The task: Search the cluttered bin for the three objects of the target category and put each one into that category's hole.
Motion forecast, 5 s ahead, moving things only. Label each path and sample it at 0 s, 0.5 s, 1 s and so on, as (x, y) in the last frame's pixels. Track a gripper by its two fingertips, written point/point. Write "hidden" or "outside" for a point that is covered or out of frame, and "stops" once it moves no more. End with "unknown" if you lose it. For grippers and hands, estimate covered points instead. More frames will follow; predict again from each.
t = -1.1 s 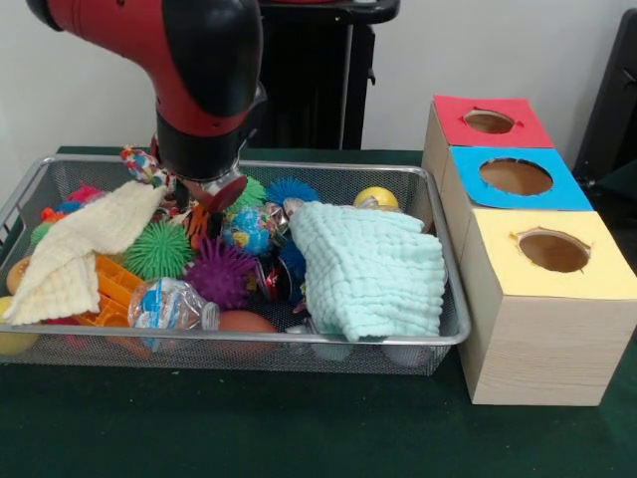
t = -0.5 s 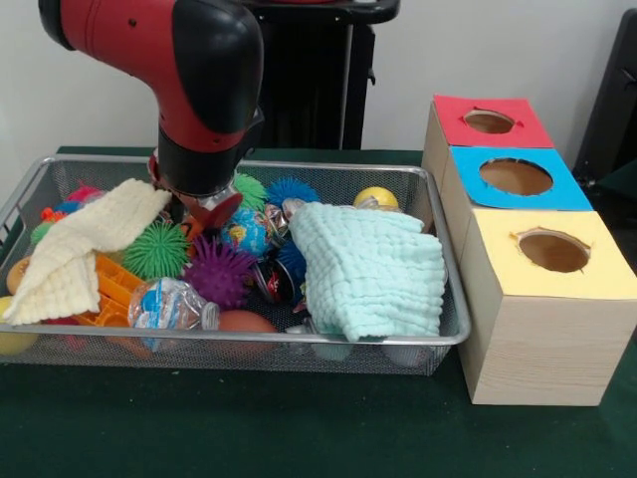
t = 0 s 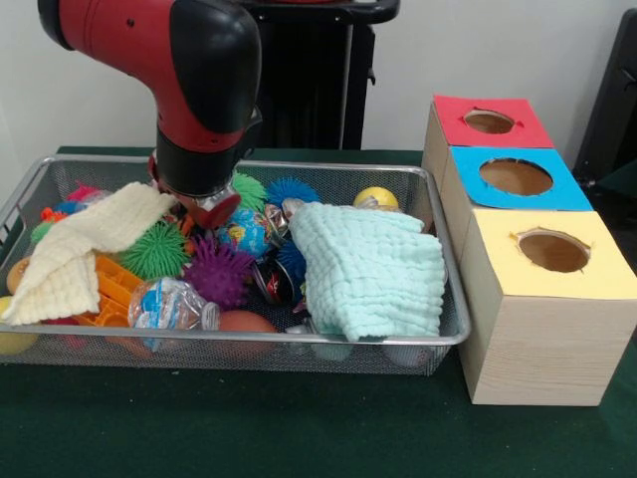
orange tiger plush toy: (199, 231) (202, 215) (231, 185) (287, 155) (391, 122) (448, 106) (445, 100) (438, 88) (446, 80) (448, 103) (444, 119)
green spiky ball: (156, 250) (158, 251) (174, 248) (206, 236) (323, 225) (393, 215) (394, 208) (394, 202) (412, 188) (426, 179) (424, 180)
mint green cloth: (370, 268) (370, 268) (370, 268) (371, 267) (382, 268) (389, 269) (389, 269) (389, 268) (387, 266) stops
blue globe ball: (245, 233) (247, 233) (252, 233) (262, 235) (272, 242) (277, 242) stops
purple spiky ball: (217, 272) (220, 273) (229, 277) (239, 284) (226, 277) (216, 270) stops
gripper: (188, 239)/(181, 232) (185, 225)/(184, 223) (215, 192)/(213, 191) (271, 169)/(269, 167) (369, 135)/(366, 134) (442, 120)/(439, 119) (430, 114)/(427, 113) (421, 100)/(418, 99) (430, 88)/(427, 87) (436, 111)/(434, 110) (424, 141)/(422, 140)

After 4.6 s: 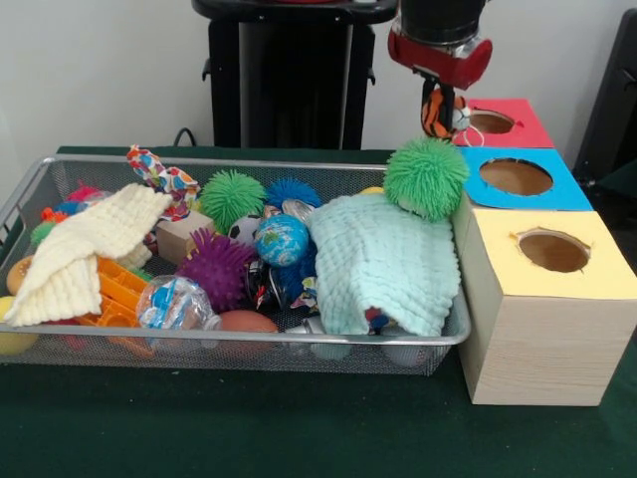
orange tiger plush toy: (445, 115) (443, 121) (459, 117) (476, 111) (481, 112) (484, 113) hidden hidden hidden hidden hidden
green spiky ball: (426, 178) (423, 181) (413, 183) (406, 182) stops
gripper: (431, 126)/(429, 124) (426, 139)/(424, 138) (445, 127)/(443, 126) (463, 119)/(461, 118) (467, 119)/(465, 118) (470, 120)/(462, 116) (483, 119)/(459, 106) (482, 118)/(458, 105) (479, 81)/(452, 67) (464, 86)/(434, 72) (431, 123)/(397, 110)

